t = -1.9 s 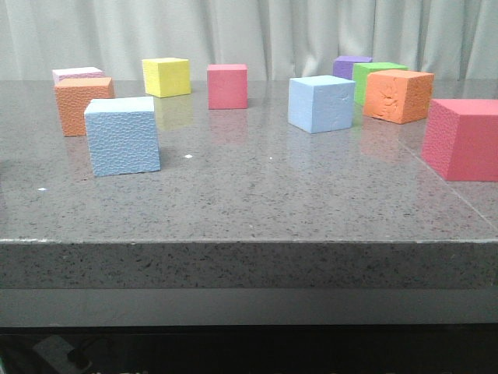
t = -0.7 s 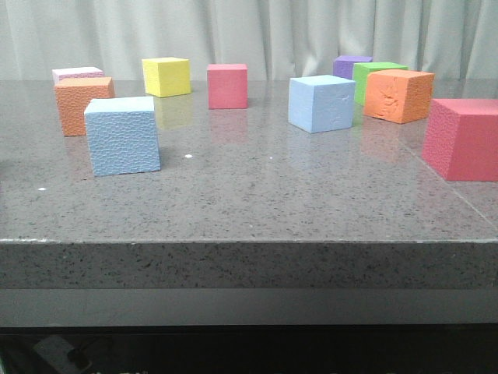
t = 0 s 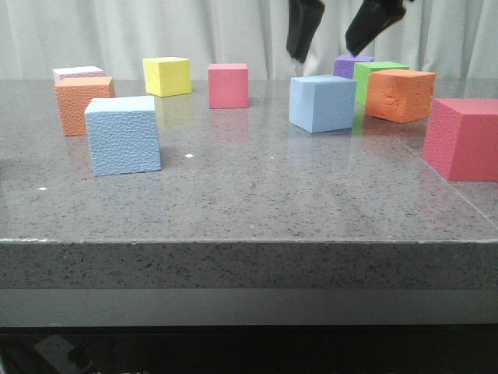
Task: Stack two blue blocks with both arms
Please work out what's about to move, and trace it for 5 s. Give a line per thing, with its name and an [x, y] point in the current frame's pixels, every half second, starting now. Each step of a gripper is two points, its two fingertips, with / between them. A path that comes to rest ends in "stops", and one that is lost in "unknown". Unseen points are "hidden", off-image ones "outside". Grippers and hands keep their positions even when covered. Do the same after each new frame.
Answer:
smooth light blue block: [321, 104] [321, 104] [318, 101] [309, 58] [291, 56] [276, 86] [260, 116] [250, 129] [251, 132] [252, 136] [252, 136]
right gripper: [298, 61]/[352, 54] [295, 94]/[345, 79] [303, 92]/[338, 78] [294, 41]/[333, 34] [274, 37]/[318, 34] [259, 70]/[304, 62] [244, 104]/[290, 90] [233, 120]/[279, 103] [228, 120]/[282, 107] [219, 119]/[286, 113] outside

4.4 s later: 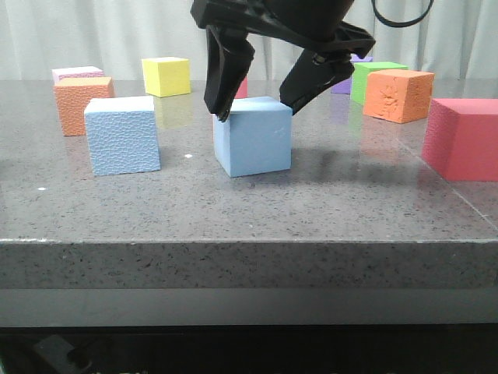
left gripper: outside outside outside outside outside outside outside outside [77, 69]/[163, 53] [85, 109]/[169, 94] [92, 129]/[167, 115]

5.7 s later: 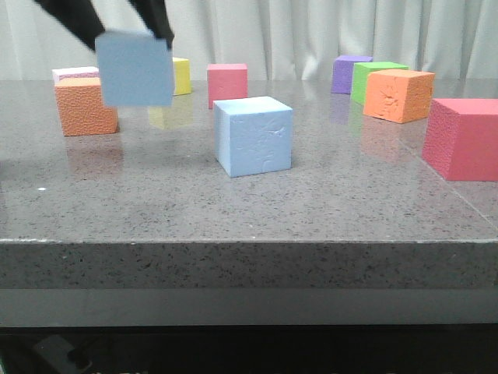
textured light blue block: [135, 69] [177, 37] [228, 39] [243, 67] [244, 72] [243, 72] [242, 71] [240, 70] [247, 71] stops
left gripper: [101, 52]/[170, 48] [139, 17]/[215, 10] [193, 23]/[266, 9] [210, 51]/[281, 41] [212, 57]/[282, 49] [211, 56]/[282, 49] [210, 58]/[287, 46] [208, 57]/[286, 45] [203, 57]/[290, 44] [196, 57]/[291, 43] [195, 54]/[290, 41]

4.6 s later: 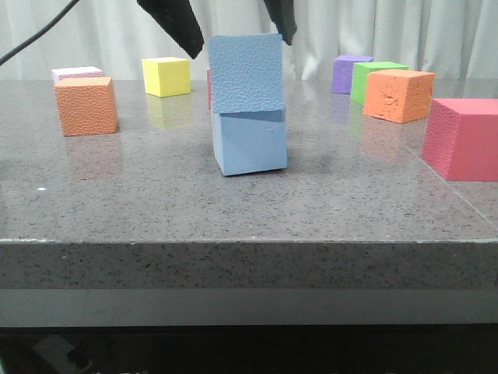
textured light blue block: [247, 73] [249, 71] [253, 73] [257, 75] stops

